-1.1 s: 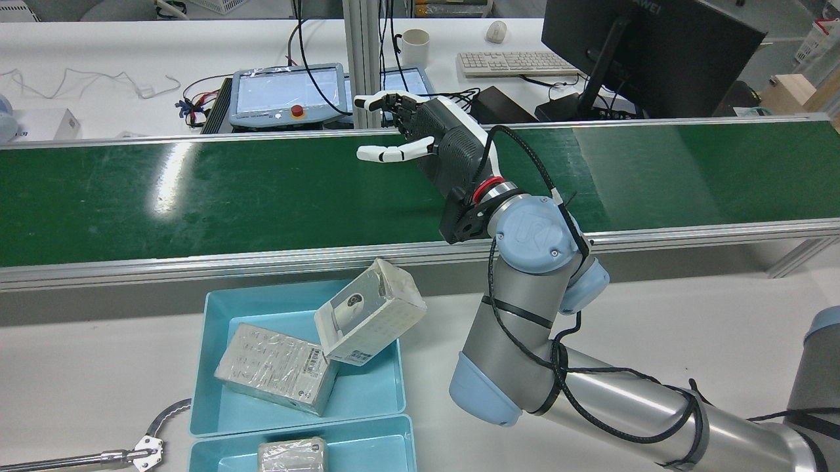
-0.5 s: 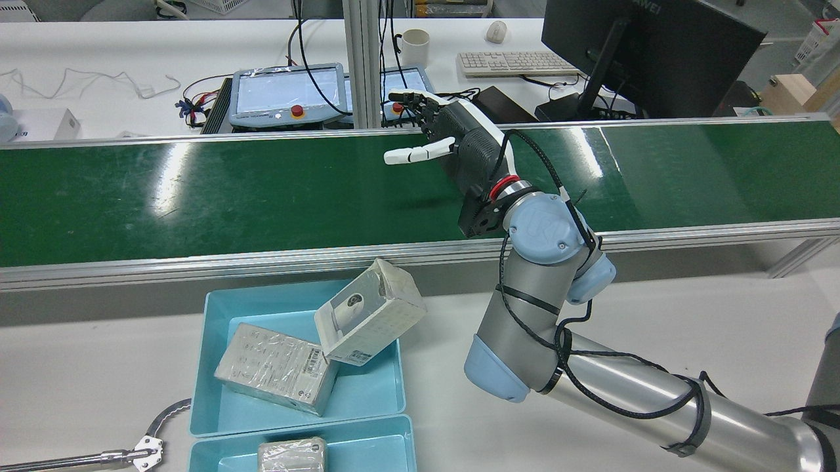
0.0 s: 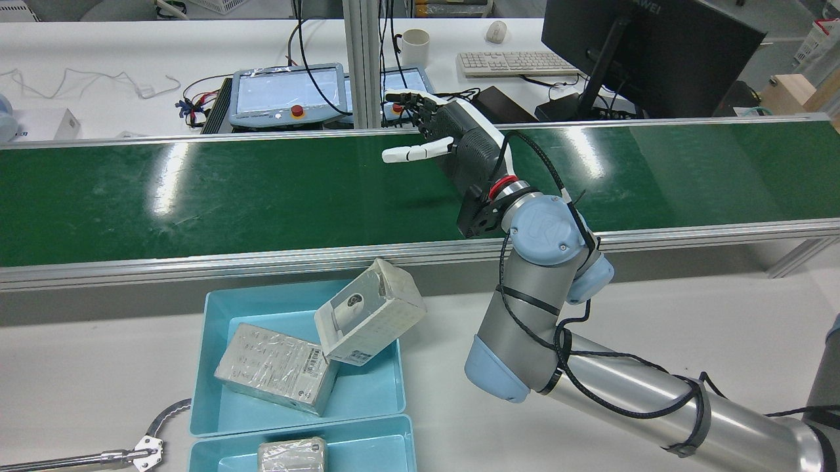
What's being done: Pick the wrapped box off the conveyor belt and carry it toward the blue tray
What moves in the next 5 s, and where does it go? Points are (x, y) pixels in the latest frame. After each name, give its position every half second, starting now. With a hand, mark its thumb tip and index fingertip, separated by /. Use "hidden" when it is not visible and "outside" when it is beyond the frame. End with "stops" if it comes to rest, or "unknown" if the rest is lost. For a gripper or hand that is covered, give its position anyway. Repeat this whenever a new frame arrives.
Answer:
plastic-wrapped white box: hidden hidden hidden (5, 206) (16, 192) (35, 182) (66, 177) (108, 174) (161, 171) (219, 168) (275, 166)
five-fingered robot hand: (383, 156)/(387, 97) (381, 163)/(383, 103) (378, 166)/(379, 107) (377, 170)/(378, 113) (377, 172)/(378, 115) (377, 169)/(379, 116) (380, 170)/(381, 115) (382, 169)/(381, 110) (383, 168)/(382, 106) (380, 169)/(381, 107) (374, 171)/(373, 114)

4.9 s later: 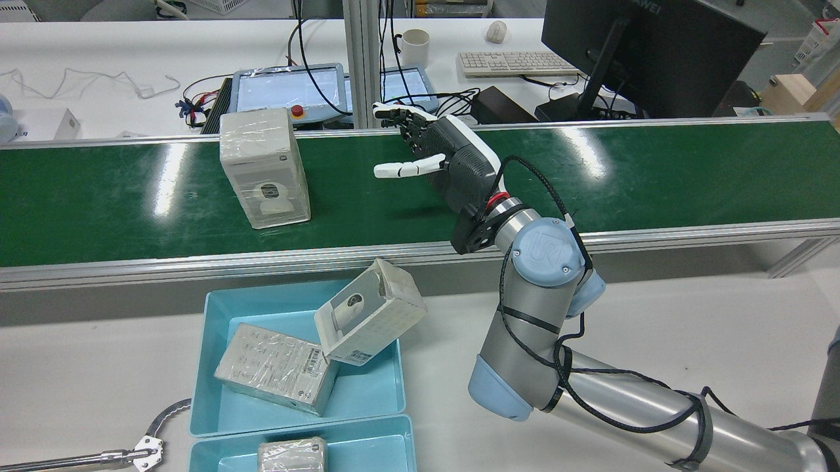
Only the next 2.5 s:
plastic-wrapped white box: (264, 167) (303, 165) (352, 163) (369, 163) (349, 193) (300, 257)
five-fingered robot hand: (375, 170)/(374, 114) (369, 173)/(370, 113) (364, 175)/(367, 118) (360, 181)/(366, 124) (352, 226)/(345, 142) (302, 275)/(292, 200)

